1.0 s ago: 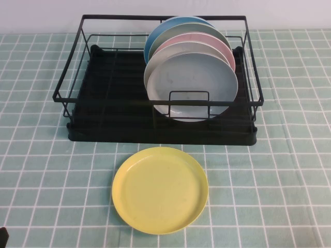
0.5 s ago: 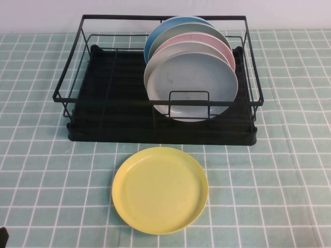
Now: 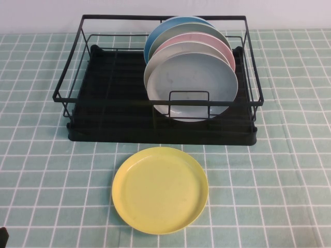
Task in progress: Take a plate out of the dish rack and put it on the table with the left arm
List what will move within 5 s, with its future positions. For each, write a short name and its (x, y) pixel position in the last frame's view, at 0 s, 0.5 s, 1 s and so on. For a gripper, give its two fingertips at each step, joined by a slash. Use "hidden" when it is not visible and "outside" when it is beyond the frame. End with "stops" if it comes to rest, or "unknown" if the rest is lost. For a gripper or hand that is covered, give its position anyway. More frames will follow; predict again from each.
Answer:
grey plate: (192, 87) (192, 87) (192, 87) (192, 87) (192, 87) (192, 87) (192, 87) (192, 87) (193, 87) (196, 74) (191, 34)
robot's left gripper: (2, 237)/(2, 237) outside (2, 205)/(2, 205) (43, 142)/(43, 143) (128, 95)/(138, 111) (173, 64)/(186, 86) (187, 41)/(201, 60) (173, 56)/(188, 72) (170, 55)/(184, 70) (173, 61)/(176, 65) outside

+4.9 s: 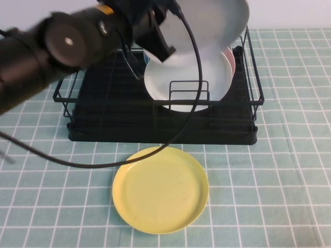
grey plate: (194, 22) (179, 85) (168, 145) (164, 182) (163, 186) (162, 191) stops
robot's left gripper: (163, 2)/(165, 5) (149, 22)/(152, 24) (131, 168)/(133, 168) (123, 183)/(126, 183) (117, 181)/(132, 177) (103, 145)/(116, 149) (57, 138)/(57, 138) (39, 214)/(39, 214) (16, 202)/(16, 202) (3, 211)/(4, 211) (13, 238)/(13, 238)

